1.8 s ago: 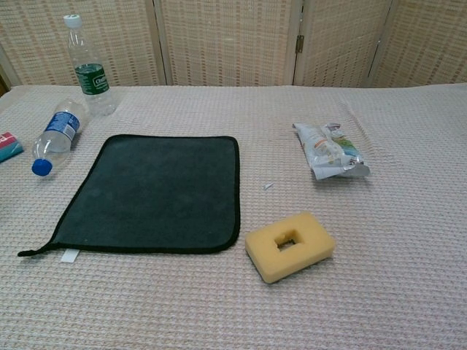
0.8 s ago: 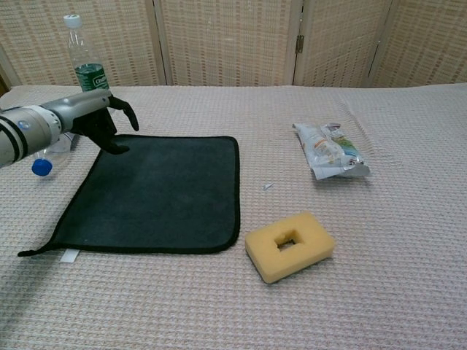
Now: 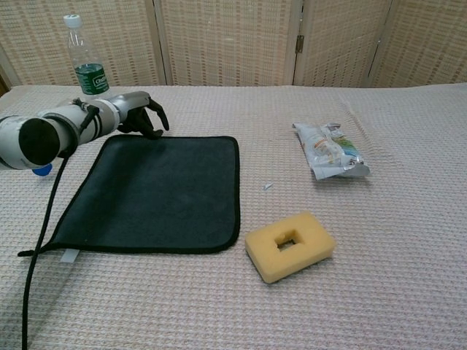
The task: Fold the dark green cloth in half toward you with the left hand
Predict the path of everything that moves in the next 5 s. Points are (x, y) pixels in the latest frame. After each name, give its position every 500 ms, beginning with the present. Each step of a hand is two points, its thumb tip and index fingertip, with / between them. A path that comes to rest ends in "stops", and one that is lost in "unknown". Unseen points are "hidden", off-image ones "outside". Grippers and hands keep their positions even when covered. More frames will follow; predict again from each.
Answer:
dark green and yellow cloth: (155, 195) (155, 195) (155, 195) (155, 195) (155, 194) (155, 197) (154, 204) (152, 210) stops
left robot hand: (162, 132)/(168, 130) (162, 142)/(168, 137) (162, 148)/(167, 139) (160, 144)/(161, 136) (159, 144)/(160, 135) (164, 159)/(166, 149) (161, 184)/(165, 173) (146, 213)/(152, 202) (140, 226)/(154, 202) (135, 212)/(160, 174) (126, 181)/(145, 154)

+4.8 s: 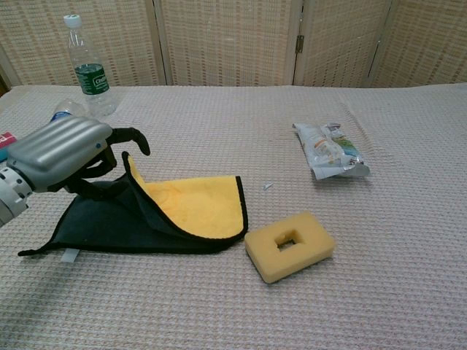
left robot hand: (128, 184)/(148, 154) (123, 176)/(140, 155) (132, 175)/(134, 168) (120, 182)/(115, 177) (88, 223)/(92, 209) (74, 245)/(76, 230) (78, 253)/(92, 227) (63, 255)/(92, 214) (52, 247)/(76, 215) (54, 246)/(79, 219) (53, 241)/(71, 219)

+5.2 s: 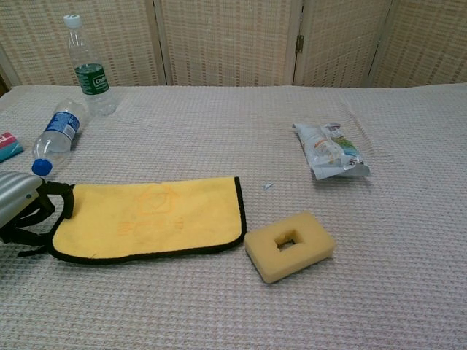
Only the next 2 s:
left robot hand: (52, 238)/(67, 218) (51, 230)/(62, 214) (50, 224)/(64, 205) (42, 217)/(67, 182) (21, 173)/(39, 119)

